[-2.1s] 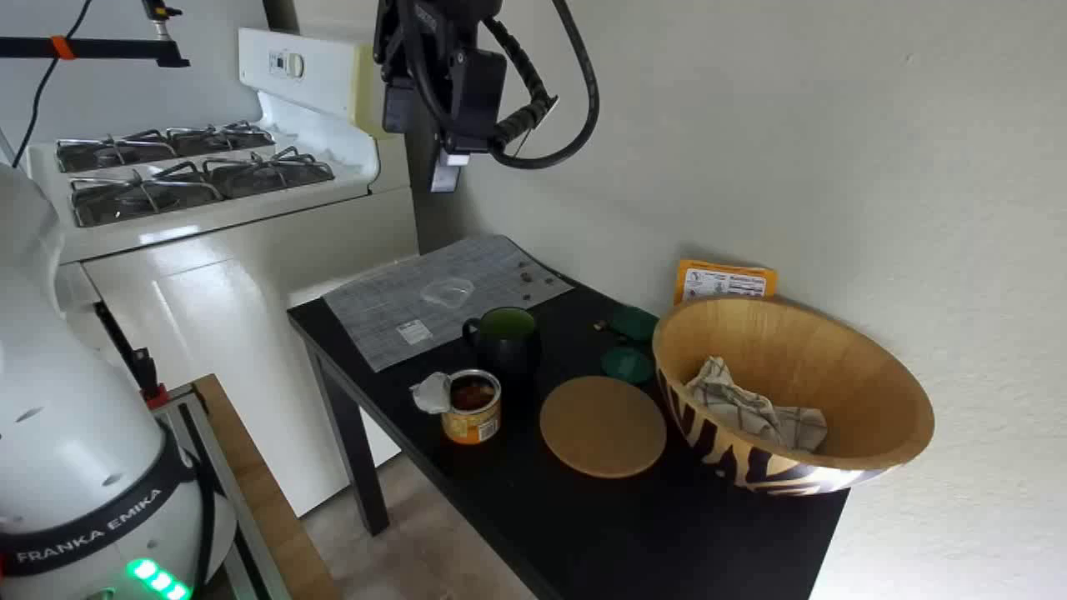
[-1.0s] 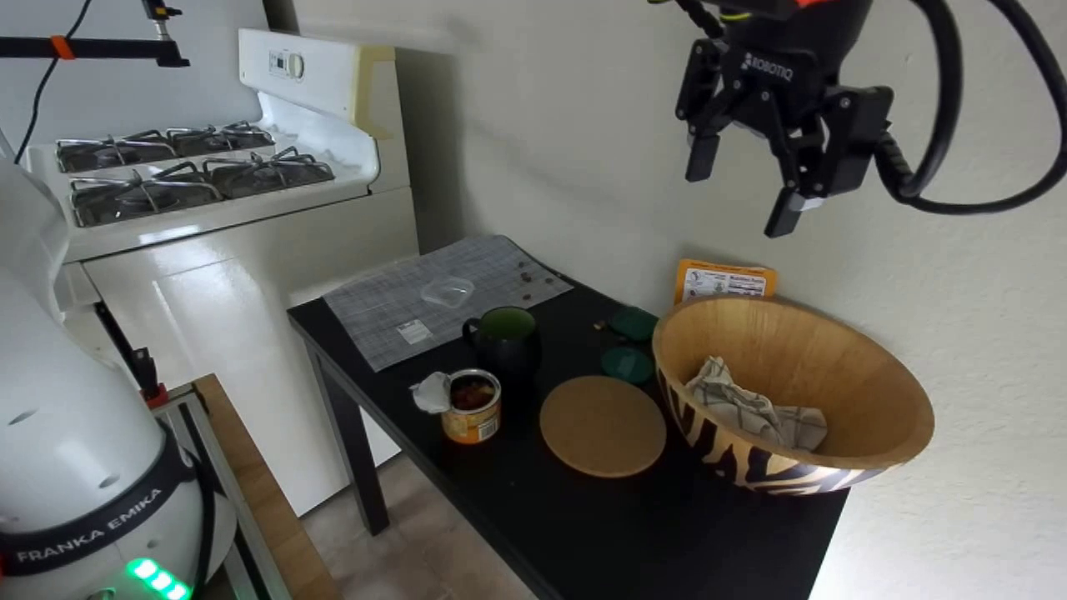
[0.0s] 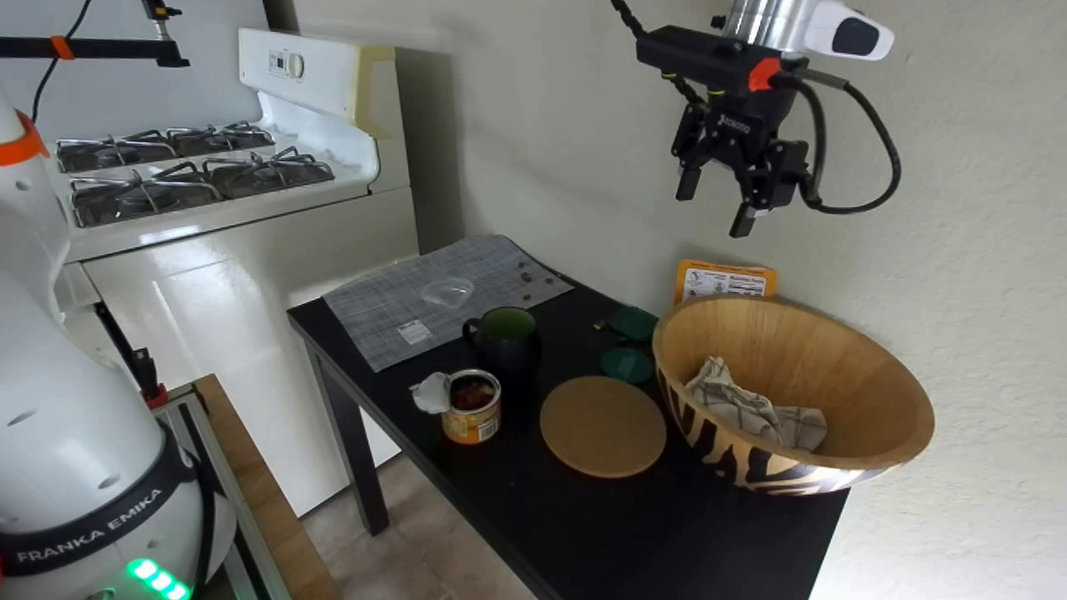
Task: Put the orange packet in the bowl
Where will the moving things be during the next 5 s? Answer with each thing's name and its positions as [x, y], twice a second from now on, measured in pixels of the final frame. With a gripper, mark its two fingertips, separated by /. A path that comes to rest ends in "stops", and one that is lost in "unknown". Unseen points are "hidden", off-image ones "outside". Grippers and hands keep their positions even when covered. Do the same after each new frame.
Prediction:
gripper: [739, 236]/[687, 203] [696, 253]/[674, 227] [684, 286]/[680, 255] [735, 383]/[733, 333] [741, 385]/[738, 334] [741, 384]/[737, 334] [641, 322]/[646, 281] [617, 262]/[619, 220] [655, 270]/[641, 226] [679, 294]/[661, 253] [679, 279]/[655, 247]

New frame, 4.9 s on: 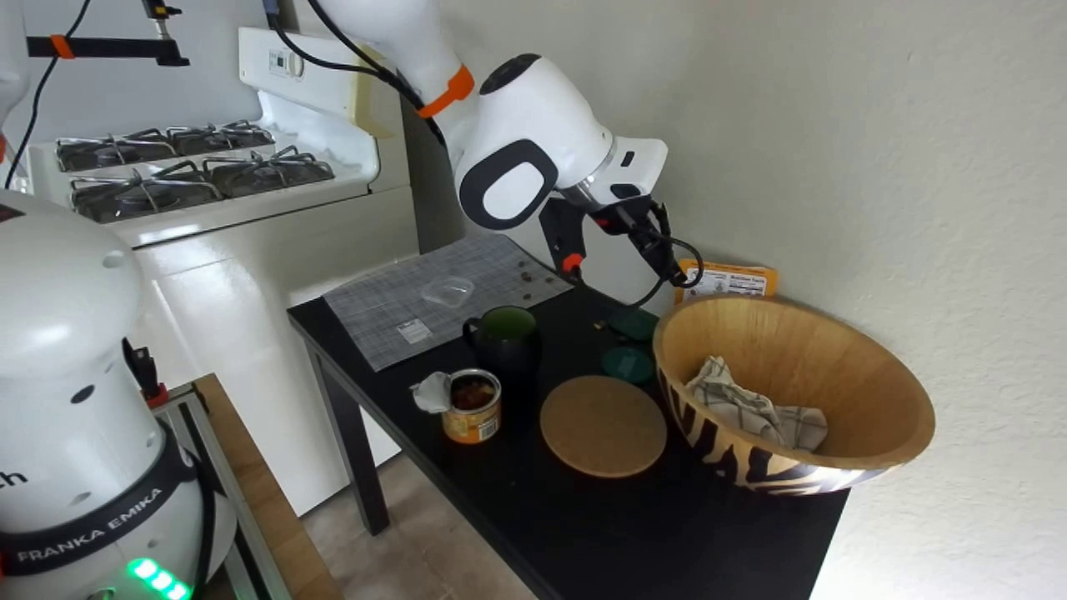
orange packet: [719, 312] [719, 312] [719, 312] [718, 312] [717, 312] [720, 308] [738, 279] [753, 240] [804, 209] [811, 250] [800, 307]
gripper: [678, 280]/[656, 246] [681, 276]/[656, 245] [679, 276]/[654, 248] [689, 274]/[668, 251] [696, 272]/[689, 265] [698, 266]/[697, 266] [726, 232]/[726, 232] [731, 194]/[730, 193] [778, 131]/[777, 130] [790, 170]/[790, 170] [783, 237]/[783, 237]

